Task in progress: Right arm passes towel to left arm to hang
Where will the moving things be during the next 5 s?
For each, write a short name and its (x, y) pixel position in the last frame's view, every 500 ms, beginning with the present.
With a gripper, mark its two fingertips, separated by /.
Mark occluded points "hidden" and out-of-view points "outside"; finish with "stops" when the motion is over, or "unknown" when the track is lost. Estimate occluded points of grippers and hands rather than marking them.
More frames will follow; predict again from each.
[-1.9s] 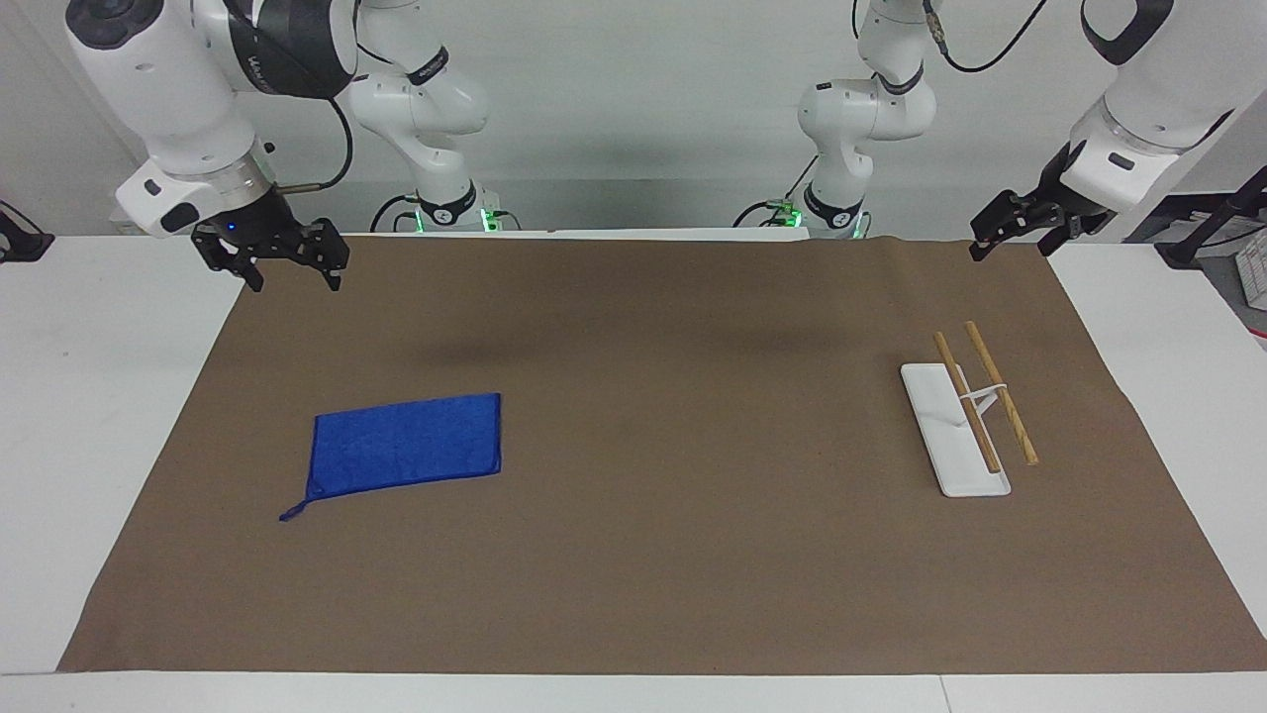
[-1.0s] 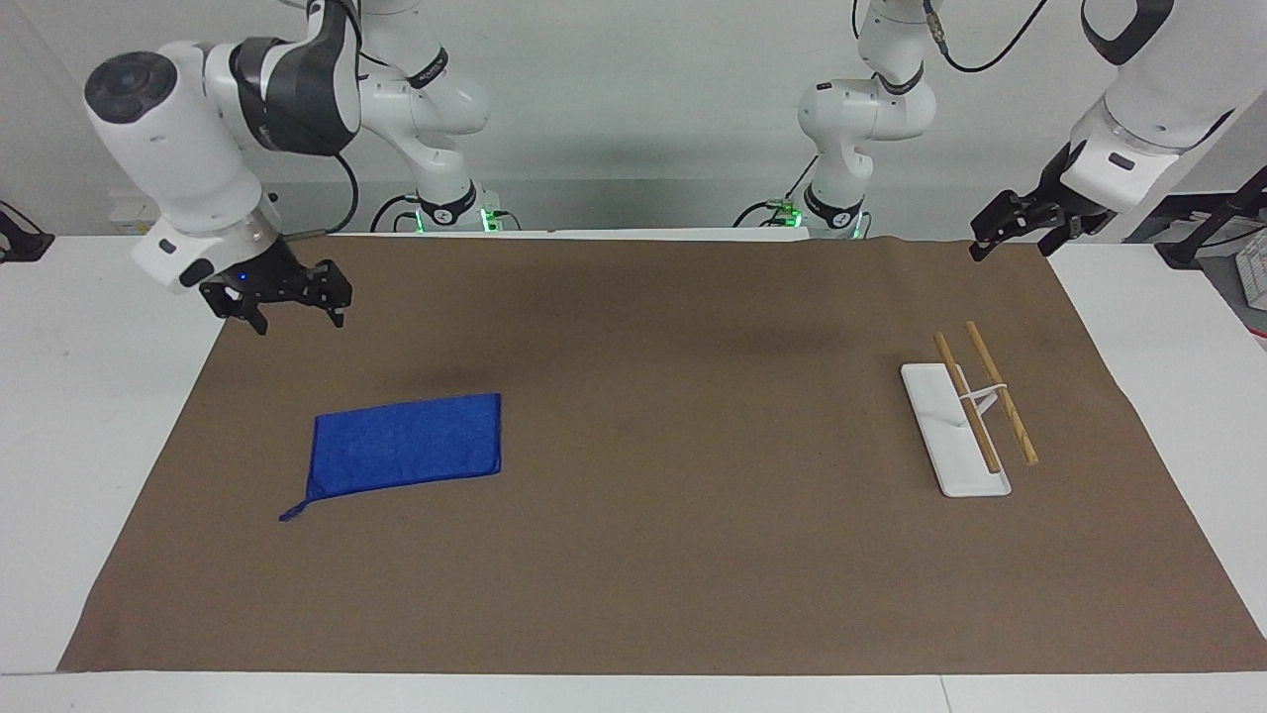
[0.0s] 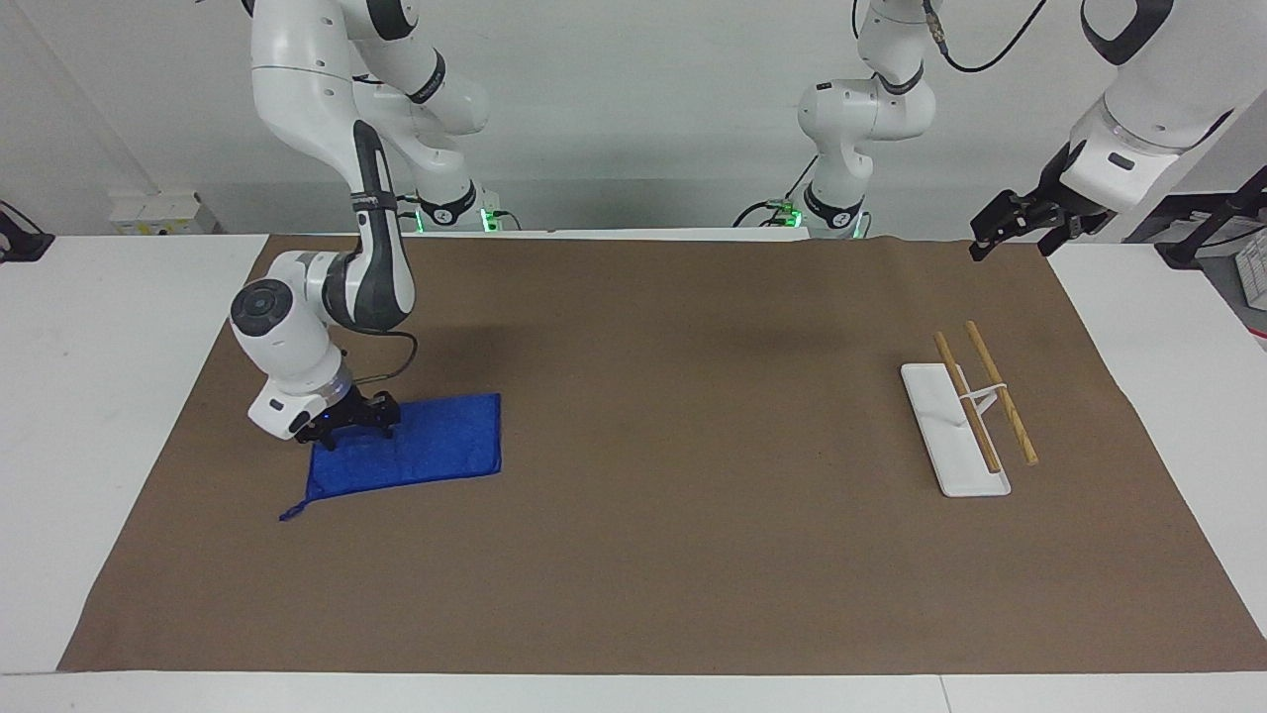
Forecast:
blue towel: (404, 444) (404, 441) (419, 432) (514, 389) (661, 355) (754, 333) (761, 324) (760, 323) (760, 323) (758, 323) (767, 334)
robot's left gripper: (980, 254)/(1043, 248) (980, 254)/(1043, 248) (980, 254)/(1043, 248) (980, 254)/(1043, 248) (980, 254)/(1043, 248) (976, 250)/(1035, 237) (938, 324)/(942, 279) (857, 348)/(840, 300) (795, 357)/(784, 316) (789, 349)/(788, 345) (796, 350)/(795, 349)
robot's right gripper: (334, 449)/(388, 437) (355, 447)/(367, 444) (378, 423)/(381, 422) (517, 357)/(520, 358) (648, 331)/(650, 333) (745, 306)/(747, 307) stops

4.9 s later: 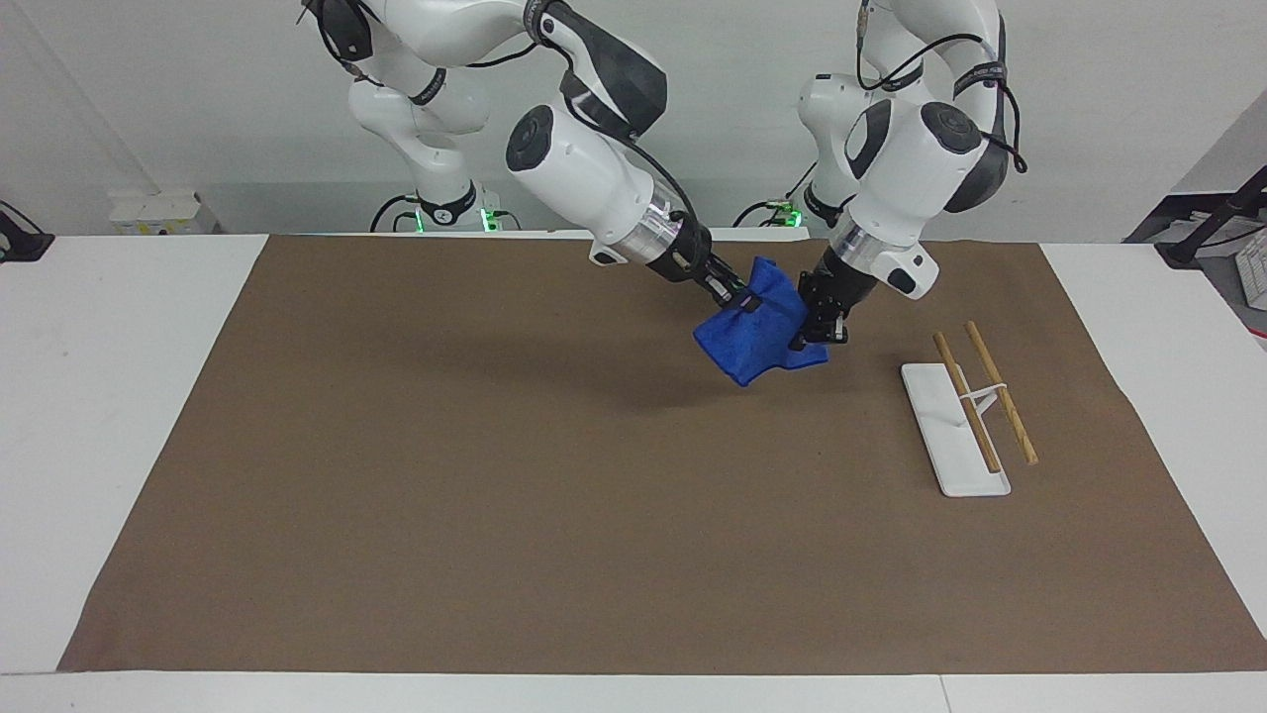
blue towel: (762, 327) (782, 356) (837, 383) (930, 395) (985, 398) (1017, 396) (1019, 393) (999, 399) (977, 406) stops
robot's left gripper: (796, 350)/(795, 349) (801, 352)/(801, 351) (883, 377)/(882, 376) (961, 386)/(961, 384) (1026, 395)/(1027, 394) (1076, 387)/(1077, 386) (1083, 383)/(1084, 382) (1051, 384)/(1052, 382) (1050, 383)/(1063, 359) (1067, 330)/(1094, 291) (1027, 263)/(1082, 245)
robot's right gripper: (753, 302)/(754, 304) (746, 300)/(755, 311) (636, 334)/(688, 351) (425, 354)/(493, 356) (267, 317)/(340, 313) (282, 313)/(353, 308) (272, 301)/(341, 297) stops

